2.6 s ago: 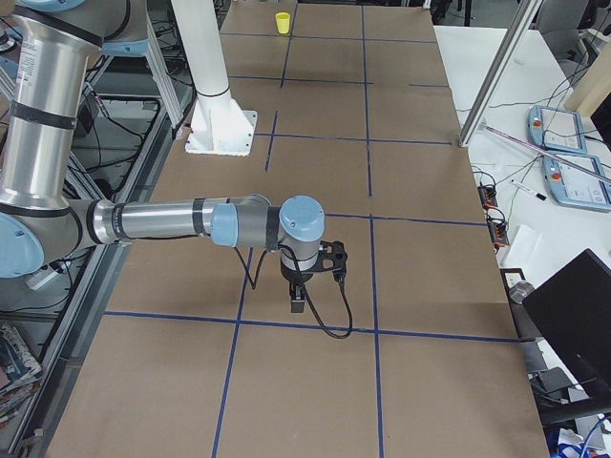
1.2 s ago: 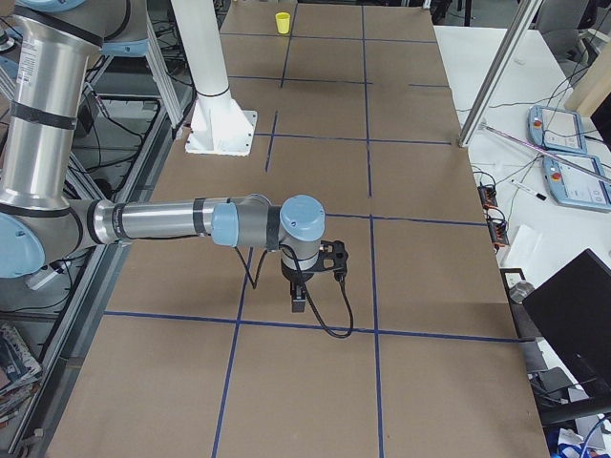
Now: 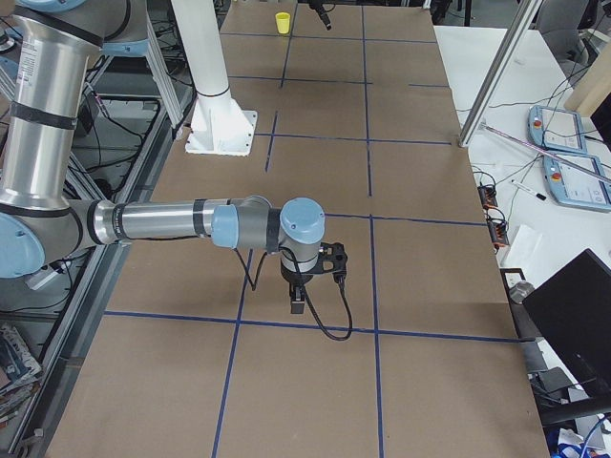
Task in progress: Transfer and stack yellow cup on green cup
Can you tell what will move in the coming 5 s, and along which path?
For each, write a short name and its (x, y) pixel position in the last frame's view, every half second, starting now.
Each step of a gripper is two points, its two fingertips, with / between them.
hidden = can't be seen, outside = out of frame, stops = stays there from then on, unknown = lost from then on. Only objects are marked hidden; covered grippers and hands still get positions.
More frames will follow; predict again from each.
yellow cup: (283, 23) (283, 23) (283, 23) (283, 23) (283, 23) (283, 23) (283, 23) (283, 23) (283, 23) (289, 18) (297, 11)
robot's left gripper: (320, 22)/(326, 32) (306, 27)/(318, 35) (290, 24)/(305, 28) (271, 27)/(287, 29) (271, 27)/(286, 28) (272, 28)/(287, 29) (272, 26)/(287, 28) (273, 25)/(287, 26) (274, 24)/(287, 26) (276, 23)/(287, 24) (282, 14)/(293, 17)

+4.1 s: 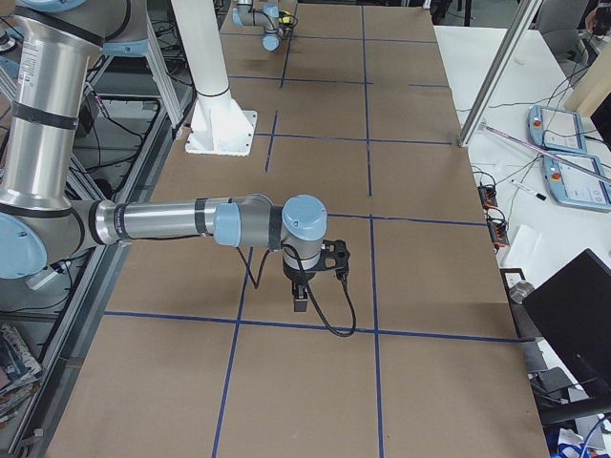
yellow cup: (283, 23) (291, 16) (299, 9) (305, 4) hidden (355, 1) (370, 1) (386, 11) (390, 30) (393, 49) (386, 62)
robot's left gripper: (274, 24)/(287, 26) (277, 21)/(287, 23) (285, 12)/(296, 15) (303, 3)/(313, 6) outside/(332, 2) outside/(353, 2) (367, 4)/(370, 7) (400, 3)/(400, 3) (409, 15)/(409, 18) (400, 52)/(401, 59) (379, 80)/(379, 90)
robot's right gripper: (297, 274)/(299, 306) (297, 274)/(298, 306) (297, 274)/(298, 306) (296, 275)/(298, 307) (295, 278)/(296, 310) (295, 279)/(296, 311) (295, 278)/(296, 310) (295, 278)/(296, 310) (302, 274)/(304, 306) (313, 266)/(315, 297) (342, 232)/(345, 261)

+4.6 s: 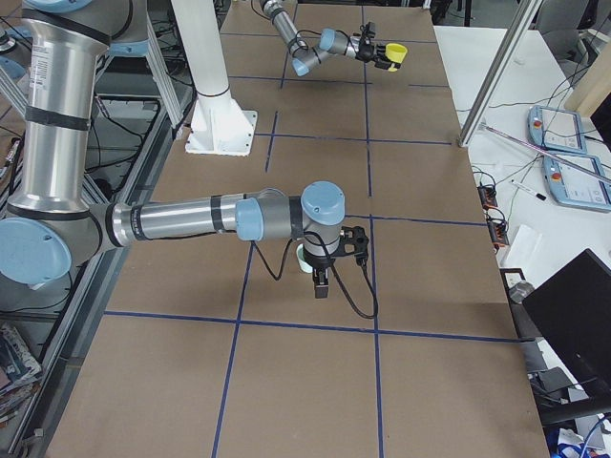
yellow cup: (394, 53) (383, 65) (371, 76) (360, 87) stops
robot's left gripper: (396, 61)/(396, 69) (374, 84)/(374, 94) (368, 88)/(368, 98) (365, 92)/(365, 102) stops
robot's right gripper: (319, 261)/(321, 292) (350, 219)/(354, 247) (366, 160)/(367, 186) (366, 115)/(366, 137) (375, 85)/(375, 103) (369, 80)/(368, 97) (364, 84)/(365, 98) (361, 89)/(361, 102) (360, 95)/(360, 98) stops

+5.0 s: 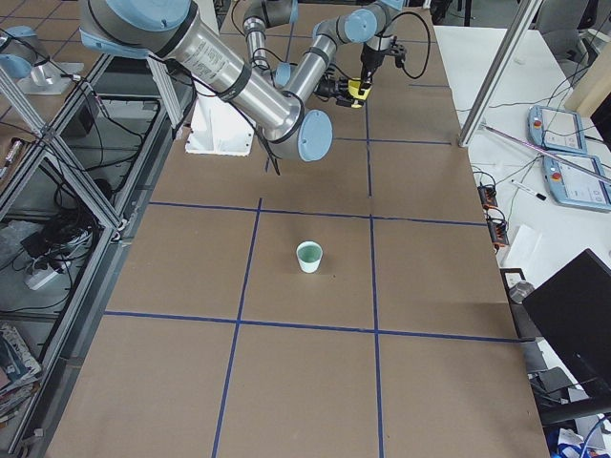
yellow cup: (359, 90) (370, 75) (381, 60) (391, 45) (385, 75) (377, 110) (347, 160) (330, 200) (317, 233) (313, 239) (311, 245)
robot's left gripper: (362, 94)/(362, 104) (361, 93)/(361, 105) (360, 92)/(360, 106) (359, 93)/(358, 108) (369, 81)/(368, 96) (394, 59)/(394, 73) (387, 51)/(386, 64) (366, 42)/(365, 55) (360, 39)/(359, 52) stops
robot's right gripper: (360, 94)/(360, 96) (360, 95)/(360, 95) (365, 86)/(365, 86) (391, 48)/(391, 48) (398, 68)/(398, 68) (382, 112)/(382, 112) (352, 163)/(352, 163) (327, 215)/(328, 215) (323, 239)/(323, 239) (319, 246)/(319, 247) (316, 247)/(316, 248)

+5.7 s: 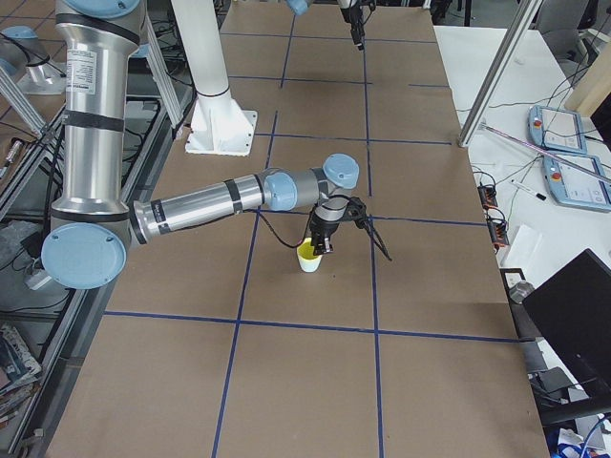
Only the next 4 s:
robot's left gripper: (359, 40)/(358, 52) (357, 40)/(355, 53) (357, 25)/(351, 36) (344, 1)/(338, 10) outside/(324, 6) outside/(323, 3) stops
robot's right gripper: (314, 248)/(315, 252) (311, 245)/(318, 270) (304, 266)/(308, 296) (296, 276)/(298, 307) stops

